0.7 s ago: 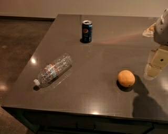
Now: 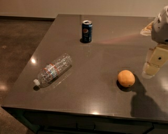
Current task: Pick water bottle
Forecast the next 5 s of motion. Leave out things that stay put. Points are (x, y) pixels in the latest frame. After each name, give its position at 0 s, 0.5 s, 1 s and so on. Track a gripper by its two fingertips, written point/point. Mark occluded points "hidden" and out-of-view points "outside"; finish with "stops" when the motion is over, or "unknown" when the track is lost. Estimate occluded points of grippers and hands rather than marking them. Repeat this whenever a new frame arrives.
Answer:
clear plastic water bottle: (54, 70) (54, 70) (54, 70) (54, 70) (54, 70) (54, 70) (54, 70) (54, 71) (53, 71) (52, 66) (52, 58)
robot gripper: (146, 76)/(141, 33) (127, 69)/(122, 29) (111, 66)/(104, 29) (95, 65)/(87, 31) (83, 67)/(74, 35) (75, 71)/(63, 40) (71, 75)/(56, 47) (68, 74)/(57, 54) (65, 73)/(58, 61) (65, 68)/(58, 56) (65, 60)/(58, 48)

